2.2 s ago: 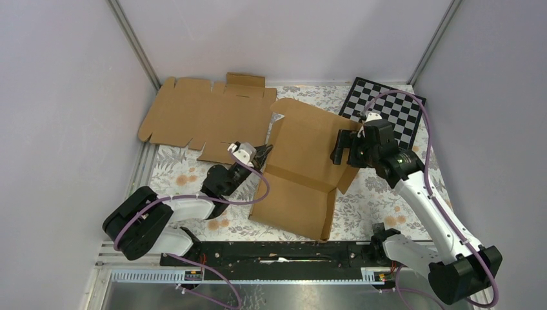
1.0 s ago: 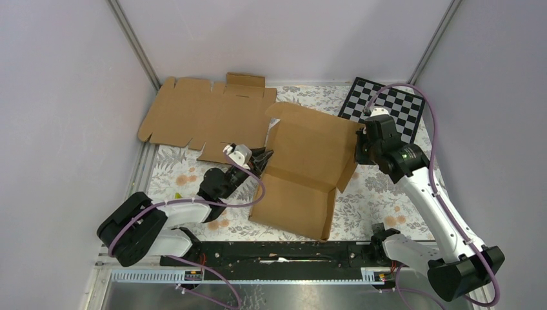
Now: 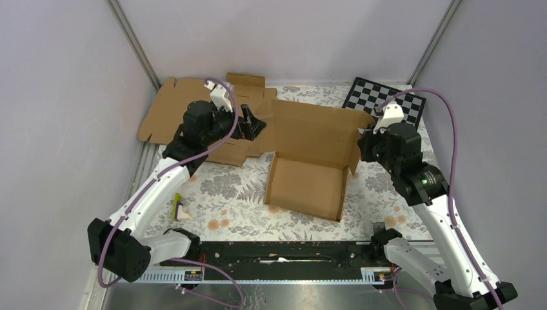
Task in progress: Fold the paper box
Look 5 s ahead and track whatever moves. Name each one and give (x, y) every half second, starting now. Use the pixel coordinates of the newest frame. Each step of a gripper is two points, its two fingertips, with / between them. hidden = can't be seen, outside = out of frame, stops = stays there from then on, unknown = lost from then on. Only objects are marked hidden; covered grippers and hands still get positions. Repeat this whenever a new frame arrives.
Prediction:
brown cardboard box: (311, 158) (309, 159) (308, 160) (306, 154) (303, 147) (303, 150) (302, 152) (309, 160) (319, 169) (323, 165) (320, 165)
robot's left gripper: (245, 119)/(266, 123) (254, 111)/(270, 118) (256, 113)/(272, 121) (265, 121)/(266, 122) (265, 113)/(265, 113) (271, 116)/(271, 116) (267, 111)/(267, 111) (272, 133)/(272, 133) (280, 150)/(280, 151) (287, 150)/(287, 150) (286, 127)/(286, 127)
robot's right gripper: (359, 141)/(359, 141) (356, 145)/(356, 145) (354, 145)/(354, 145) (352, 143)/(352, 143) (348, 127)/(348, 127) (356, 140)/(356, 140) (344, 124)/(344, 124) (347, 133)/(347, 133) (355, 147)/(355, 147) (356, 153)/(356, 153) (353, 143)/(353, 143)

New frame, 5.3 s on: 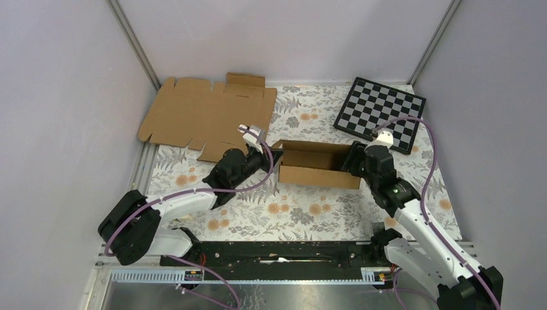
brown cardboard box: (319, 164) (321, 169) (324, 171) (324, 170) (325, 174) (325, 177) (324, 180) stops
robot's left gripper: (283, 150)/(284, 150) (285, 153)/(285, 153) (289, 151)/(289, 152) (290, 149)/(290, 149) (291, 151)/(292, 151) (292, 152)/(292, 152) (277, 161)/(287, 167) (257, 171)/(273, 177) (250, 172)/(266, 176) stops
robot's right gripper: (341, 157)/(356, 160) (339, 161)/(364, 163) (348, 169)/(375, 171) (356, 161)/(384, 156) (337, 152)/(363, 144) (331, 160)/(338, 156) (322, 167)/(324, 166) (309, 188)/(319, 181) (307, 184)/(327, 177) (314, 176)/(336, 172) (317, 191)/(337, 191)

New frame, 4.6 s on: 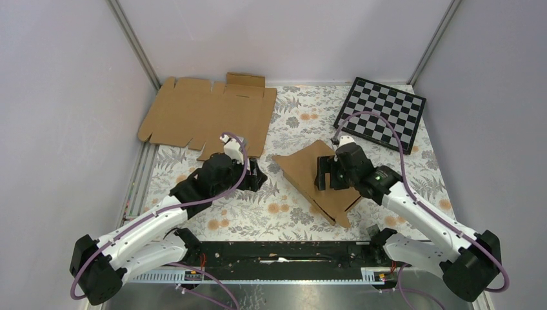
brown cardboard box: (321, 182) (321, 184) (321, 184) (321, 184) (321, 184) (326, 183) (327, 182) (320, 184) (313, 183) (317, 172) (321, 161)
robot's left gripper: (249, 172)/(266, 176) (250, 176)/(266, 180) (255, 190)/(269, 192) (251, 196)/(266, 197) (256, 198)/(268, 200) (263, 200)/(273, 200) (263, 205)/(273, 203) (261, 199)/(271, 196) (254, 197)/(262, 195) (281, 201)/(286, 199) (285, 193)/(287, 191)
robot's right gripper: (316, 182)/(337, 179) (316, 190)/(337, 190) (328, 165)/(352, 167) (342, 160)/(360, 169) (348, 167)/(360, 173) (351, 157)/(361, 163) (352, 149)/(364, 155) (345, 168)/(351, 172) (343, 170)/(346, 172) (343, 161)/(345, 162) (341, 155)/(342, 157)

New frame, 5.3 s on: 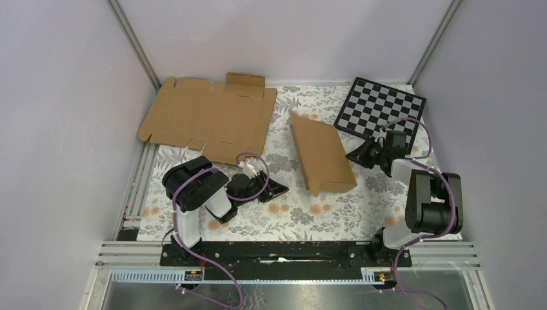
brown cardboard box: (323, 155) (335, 149) (332, 155) (323, 163) (321, 165) (320, 166) (320, 166) (320, 166) (323, 169) (326, 175) (325, 178)
robot's left gripper: (286, 189)/(288, 187) (314, 163)/(316, 162) (318, 166)/(321, 165) (309, 186)/(313, 186) (305, 172)/(311, 172) (291, 167)/(297, 168) (286, 165)/(291, 166) (290, 161)/(296, 161) (277, 144)/(290, 146) (271, 111)/(285, 118) (295, 120)/(302, 135)
robot's right gripper: (347, 156)/(348, 157) (342, 170)/(342, 170) (332, 174)/(333, 175) (330, 175)/(338, 177) (343, 147)/(366, 153) (342, 145)/(363, 150) (313, 157)/(335, 155) (312, 174)/(337, 165) (317, 178)/(337, 169) (323, 186)/(341, 178) (322, 192)/(341, 183)

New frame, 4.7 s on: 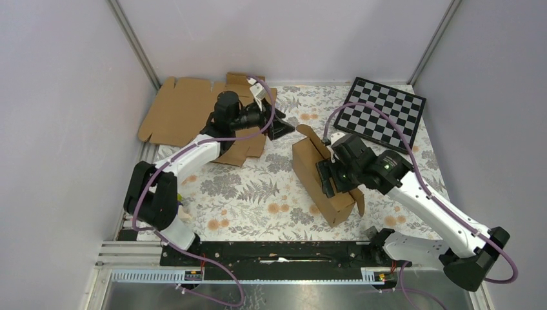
brown cardboard box: (326, 179) (325, 177) (325, 175) (328, 175) (329, 176) (330, 176) (330, 177) (329, 175) (324, 169) stops
robot's left gripper: (285, 115)/(294, 127) (299, 122)/(306, 136) (301, 124)/(305, 132) (306, 130)/(306, 131) (306, 133)/(306, 134) (306, 136)/(307, 136) (305, 139)/(305, 139) (302, 139)/(302, 139) (284, 144)/(284, 144) (281, 144)/(281, 144) (288, 142)/(289, 143)
robot's right gripper: (323, 191)/(342, 182) (321, 192)/(340, 183) (320, 187)/(340, 178) (322, 183)/(342, 175) (329, 179)/(341, 175) (332, 177)/(342, 173) (328, 179)/(352, 172) (339, 187)/(367, 186) (335, 192)/(359, 193) (338, 179)/(364, 180) (357, 182)/(368, 181)

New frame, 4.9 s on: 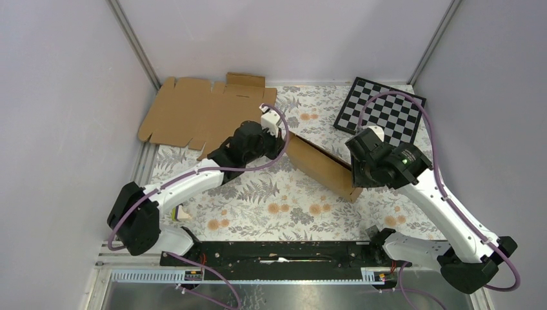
brown cardboard box: (323, 166) (326, 168) (330, 169) (331, 170) (329, 171) (330, 171) (329, 172) (331, 171) (334, 170) (334, 169) (323, 169)
robot's left gripper: (286, 143)/(286, 143) (297, 141)/(297, 142) (300, 143)/(300, 143) (299, 143)/(300, 143) (293, 146)/(293, 146) (291, 146)/(291, 146) (290, 146)/(290, 146) (292, 148)/(292, 148) (298, 145)/(299, 145) (297, 148)/(297, 148) (283, 149)/(284, 149)
robot's right gripper: (356, 181)/(367, 181) (366, 186)/(369, 186) (367, 193)/(368, 193) (368, 189)/(369, 189) (363, 187)/(363, 187) (361, 183)/(362, 183) (357, 184)/(357, 184) (365, 187)/(365, 187) (373, 181)/(374, 181) (359, 179)/(375, 184) (348, 172)/(362, 177)

